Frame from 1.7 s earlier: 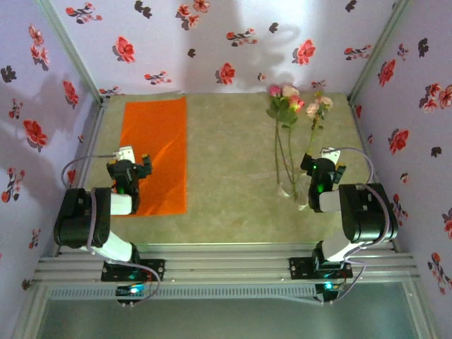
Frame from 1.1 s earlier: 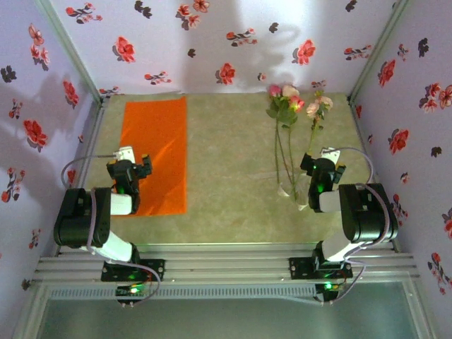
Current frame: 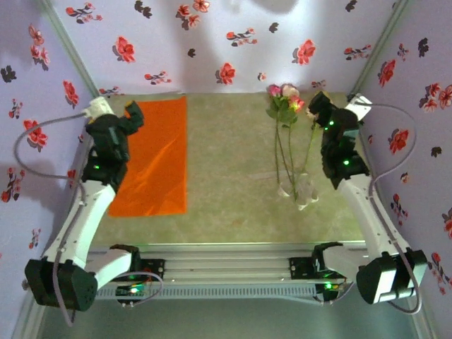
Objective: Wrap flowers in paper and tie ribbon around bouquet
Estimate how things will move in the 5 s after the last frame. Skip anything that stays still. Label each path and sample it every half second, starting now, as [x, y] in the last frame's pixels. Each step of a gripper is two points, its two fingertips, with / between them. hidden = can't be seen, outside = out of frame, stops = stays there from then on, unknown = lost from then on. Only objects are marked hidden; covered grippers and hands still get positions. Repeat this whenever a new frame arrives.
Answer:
orange wrapping paper: [152, 158] [152, 158] [153, 158] [155, 158] [160, 159] [176, 158] [199, 156] [213, 154] stops
robot's left gripper: [101, 118]/[128, 105] [128, 177]/[137, 170] [142, 181]/[146, 178] [152, 184]/[156, 181] [155, 183]/[159, 181] [158, 179]/[166, 174] [178, 185]/[180, 184] [179, 185]/[180, 185] [179, 185]/[180, 185] [173, 184]/[182, 178] [170, 203]/[180, 193]
robot's right gripper: [324, 96]/[347, 113] [218, 160]/[234, 160] [185, 169]/[196, 171] [185, 168]/[195, 171] [187, 171]/[190, 172] [234, 166]/[234, 166] [245, 171]/[256, 173] [196, 213]/[211, 201] [187, 216]/[198, 203] [196, 204]/[196, 204] [201, 199]/[201, 199]

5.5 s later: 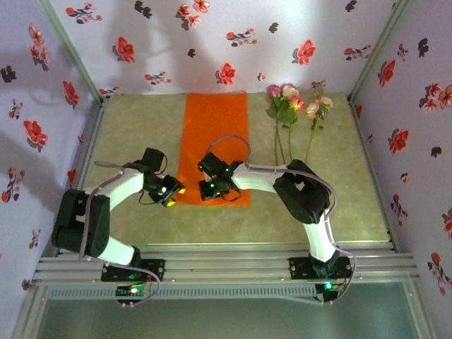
orange wrapping paper: [215, 150] [214, 150] [214, 150] [214, 150] [215, 150] [217, 149] [223, 147] [232, 146] [217, 161] [216, 167] [212, 174]
robot's left gripper: [175, 200]/[182, 192] [180, 197]/[181, 196] [184, 183]/[184, 183] [197, 169]/[197, 169] [200, 164]/[200, 164] [183, 159]/[191, 152] [218, 179]/[221, 176] [208, 182]/[210, 179] [168, 170]/[171, 166] [200, 186]/[203, 183] [181, 185]/[183, 181]
robot's right gripper: [204, 196]/[205, 195] [204, 196]/[204, 195] [204, 193]/[211, 191] [200, 193]/[211, 184] [201, 175]/[204, 172] [227, 161]/[227, 161] [269, 169]/[269, 169] [287, 183]/[287, 184] [264, 190]/[279, 190] [242, 165]/[247, 166] [231, 183]/[236, 184]

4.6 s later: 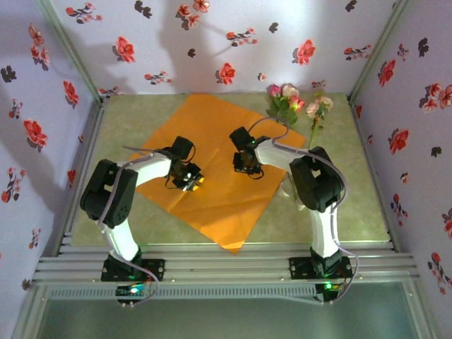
orange wrapping paper: [216, 167] [211, 176] [210, 177] [209, 183] [208, 186] [208, 189] stops
peach flower sprig: [315, 126] [315, 126] [315, 126] [315, 126] [315, 126] [315, 126] [315, 126] [315, 125] [324, 117] [276, 102] [206, 115]
robot's left gripper: [197, 185]/[200, 181] [177, 186]/[180, 182] [180, 169]/[183, 166] [180, 194]/[183, 190] [178, 196]/[181, 192] [200, 182]/[203, 178] [191, 189]/[195, 186] [190, 188]/[194, 185] [176, 188]/[180, 185] [176, 193]/[178, 191] [176, 193]/[177, 191]
robot's right gripper: [241, 169]/[245, 170] [230, 190]/[237, 191] [235, 171]/[242, 173] [233, 169]/[240, 171] [232, 174]/[239, 175] [268, 138]/[280, 142] [305, 142]/[317, 147] [306, 143]/[314, 146] [317, 142]/[317, 142] [308, 83]/[308, 83] [199, 146]/[199, 146]

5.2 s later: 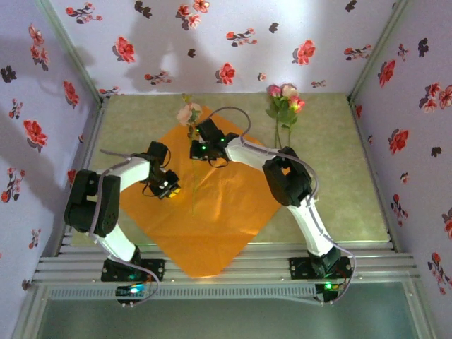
coral red rose: [291, 133] [291, 133] [291, 133] [295, 133] [300, 81] [253, 103] [217, 148] stops
robot's left gripper: [176, 193]/[177, 192] [178, 188]/[180, 187] [183, 183]/[184, 182] stops
robot's right gripper: [192, 154]/[193, 154] [231, 130]/[242, 133] [284, 136]/[295, 138] [293, 141]/[294, 141] [330, 84]/[331, 84] [224, 130]/[225, 130] [213, 152]/[227, 154] [284, 127]/[291, 128] [279, 136]/[288, 137] [276, 124]/[283, 126] [277, 117]/[281, 120]

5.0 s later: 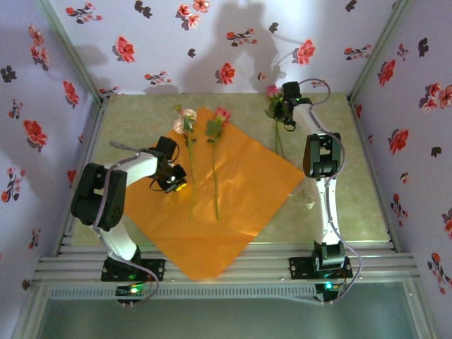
cream white rose: [281, 121] [281, 121] [293, 117] [270, 91] [228, 107] [206, 140] [202, 147] stops
bright pink rose: [276, 122] [275, 123] [280, 122] [280, 122] [280, 122] [280, 122] [280, 122] [280, 122] [284, 121] [297, 100] [302, 61]
robot's right gripper: [277, 117]/[282, 120] [277, 118]/[279, 120] [293, 114]/[293, 114] [301, 67]/[301, 67] [201, 126]/[202, 126] [196, 132]/[206, 136] [263, 114]/[276, 116] [273, 133]/[285, 134] [281, 129]/[282, 129] [304, 110]/[305, 110] [300, 66]/[301, 66]

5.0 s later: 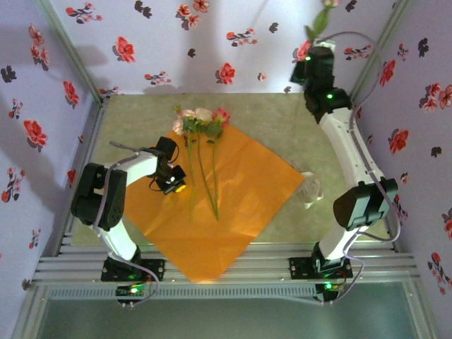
orange wrapping paper: [207, 194] [207, 194] [207, 194] [214, 189] [222, 184] [228, 180] [224, 176] [220, 173] stops
peach flower sprig: [189, 147] [189, 147] [189, 147] [196, 143] [203, 138] [210, 134] [209, 130] [209, 127] stops
coral red rose: [216, 149] [216, 149] [216, 149] [223, 145] [231, 140] [238, 136] [237, 134] stops
cream white rose: [202, 148] [202, 148] [202, 148] [209, 144] [216, 139] [222, 135] [222, 132] [221, 129] stops
bright pink rose: [313, 54] [206, 128] [206, 148] [213, 145] [220, 140] [227, 136] [226, 133] [225, 131] stops
robot's left gripper: [182, 188]/[182, 188] [183, 188]/[183, 188] [183, 188]/[183, 188] [186, 187]/[186, 187] [202, 177]/[202, 177] [205, 172]/[205, 172] [202, 166]/[203, 165] [193, 152]/[198, 147] [162, 189]/[171, 180] [154, 205]/[164, 193] [162, 196]/[163, 195]
robot's right gripper: [307, 64]/[308, 65] [197, 146]/[197, 146] [211, 144]/[222, 147] [236, 159]/[241, 162] [256, 153]/[261, 156] [258, 147]/[262, 150] [256, 143]/[261, 146] [260, 129]/[268, 133] [234, 158]/[241, 161] [238, 157]/[245, 160] [238, 157]/[245, 160]

